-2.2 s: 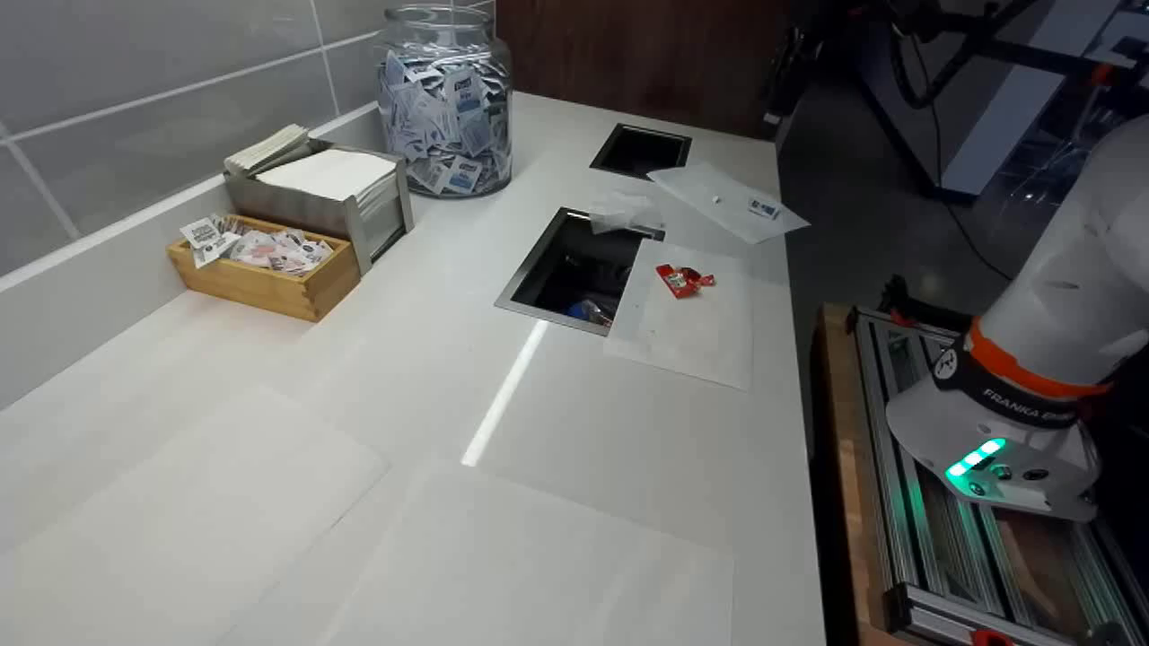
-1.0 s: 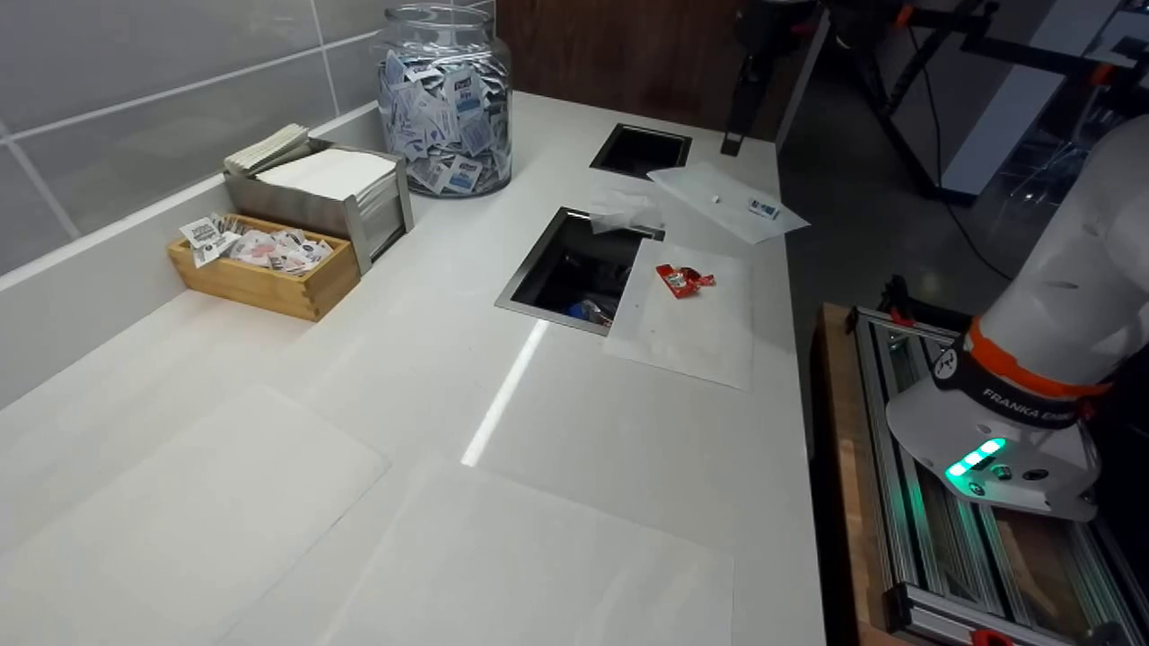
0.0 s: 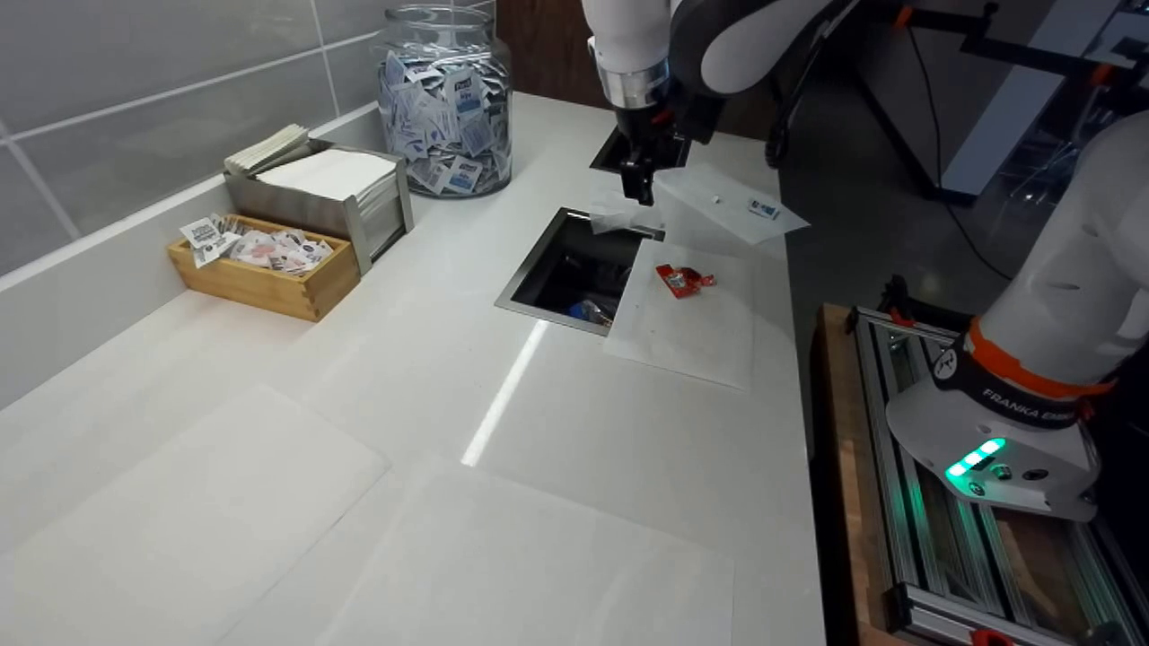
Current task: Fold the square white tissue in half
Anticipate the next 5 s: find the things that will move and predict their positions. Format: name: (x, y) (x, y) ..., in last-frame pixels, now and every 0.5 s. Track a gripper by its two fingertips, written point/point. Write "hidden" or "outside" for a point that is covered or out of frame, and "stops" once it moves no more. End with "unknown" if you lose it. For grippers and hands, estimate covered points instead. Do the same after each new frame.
gripper: (665, 154)/(646, 200) (660, 158)/(640, 203) (633, 169)/(610, 214) (609, 185)/(589, 231) (610, 196)/(594, 243) (613, 208)/(604, 239) (609, 213)/(605, 226) (607, 213)/(604, 220) (617, 193)/(617, 193) (596, 191)/(596, 191) (595, 198)/(594, 199)

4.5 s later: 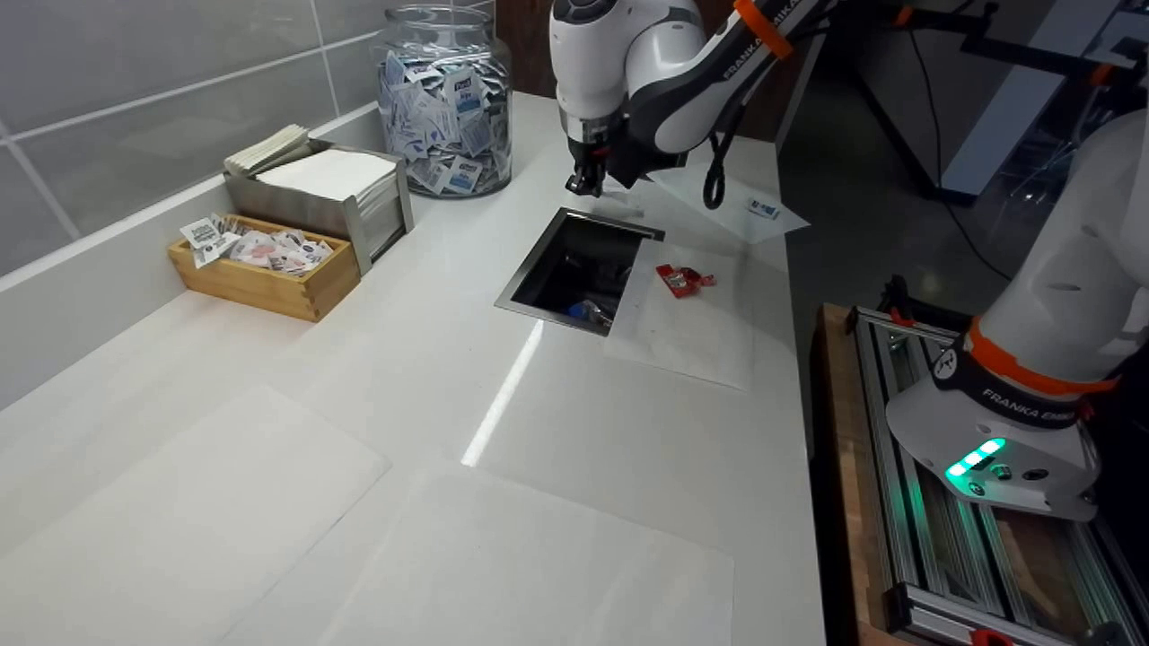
square white tissue: (614, 201) (614, 199) (614, 197) (616, 196) (620, 194) (622, 190) (619, 186) (615, 182) (619, 183) (615, 183) (592, 179)
gripper: (594, 191)/(594, 192) (595, 199)/(595, 199) (606, 193)/(606, 193) (611, 187)/(611, 188) (611, 185)/(611, 185) (623, 176)/(623, 176) (618, 175)/(618, 176) (606, 166)/(606, 166) (616, 169)/(615, 169) (615, 164)/(614, 163) (589, 158)/(589, 157)

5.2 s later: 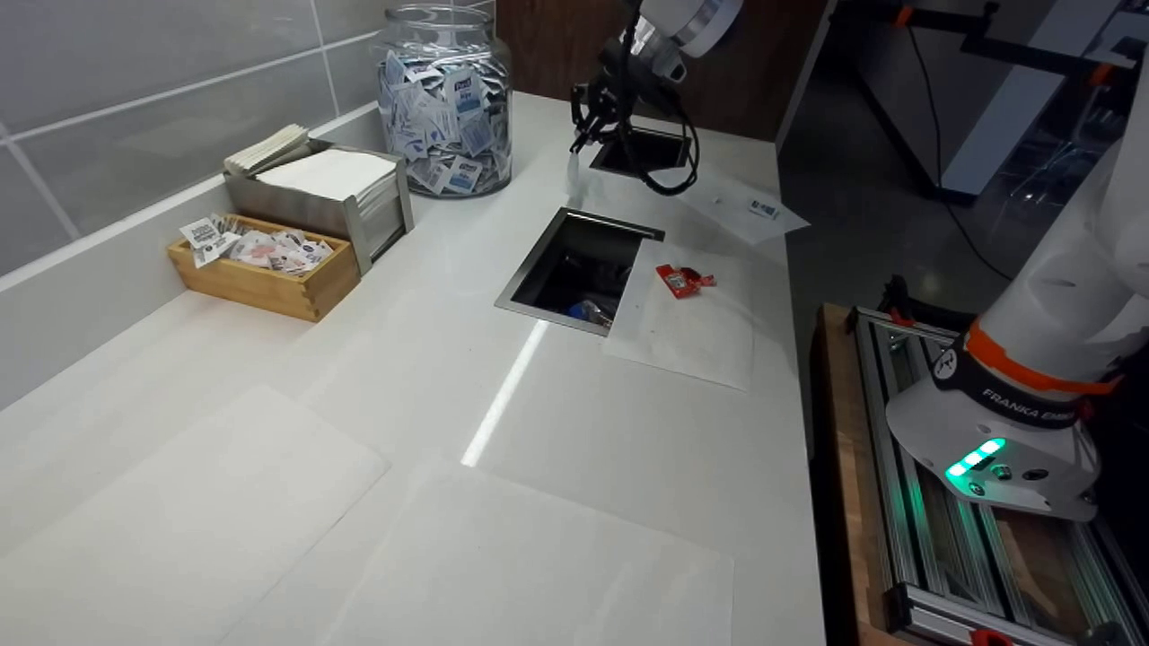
gripper: (575, 153)/(574, 153) (577, 155)/(577, 154) (583, 171)/(582, 171) (589, 176)/(589, 175) (593, 176)/(593, 176) (600, 184)/(595, 182) (619, 190)/(589, 176) (636, 196)/(592, 180) (640, 160)/(597, 147) (630, 144)/(589, 142) (609, 153)/(573, 161)

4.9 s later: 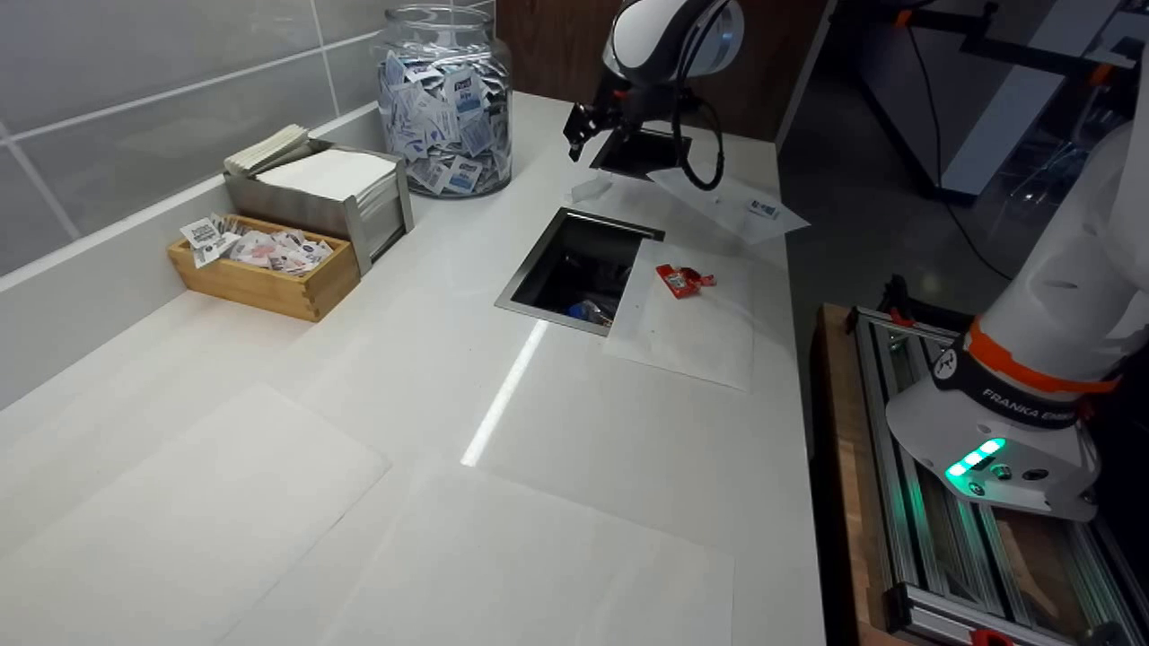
gripper: (612, 151)/(575, 158) (598, 157)/(566, 170) (592, 162)/(562, 176) (598, 174)/(570, 188) (604, 178)/(576, 192) (615, 184)/(587, 199) (617, 171)/(589, 185) (609, 154)/(581, 167) (604, 164)/(576, 178) (608, 175)/(581, 190) (615, 186)/(589, 201)

